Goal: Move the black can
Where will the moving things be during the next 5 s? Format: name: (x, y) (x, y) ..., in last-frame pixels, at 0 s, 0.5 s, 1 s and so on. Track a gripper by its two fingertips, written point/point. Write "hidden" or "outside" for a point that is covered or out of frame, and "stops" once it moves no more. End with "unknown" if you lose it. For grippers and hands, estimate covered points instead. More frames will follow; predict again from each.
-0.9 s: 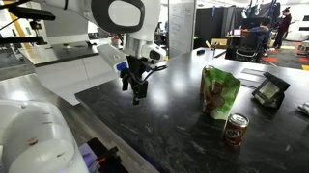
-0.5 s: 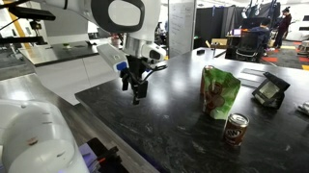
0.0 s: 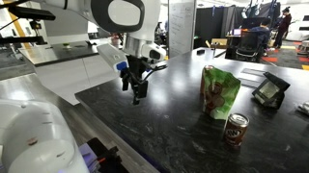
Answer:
robot gripper: (125, 90)/(136, 104) (138, 106)/(152, 120) (172, 111)/(196, 126) (191, 114)/(217, 127) (204, 116)/(231, 124) (214, 114)/(243, 120) (217, 114)/(250, 120) (218, 117)/(252, 123) (221, 120)/(252, 127) (223, 123)/(250, 129) (226, 125)/(248, 130)

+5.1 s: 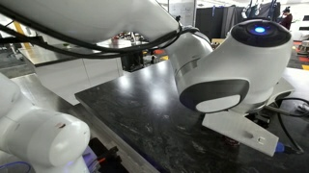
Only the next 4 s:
dark A&W soda can: (236, 130) (232, 124) (212, 107) (198, 89) (195, 88) (193, 88) stops
robot gripper: (226, 125)/(247, 130) (223, 119)/(244, 124) (203, 102)/(222, 105) (191, 85)/(206, 85) (188, 84)/(203, 85) (186, 84)/(201, 85) (184, 85)/(199, 86) (184, 84)/(204, 86) (186, 82)/(207, 84)

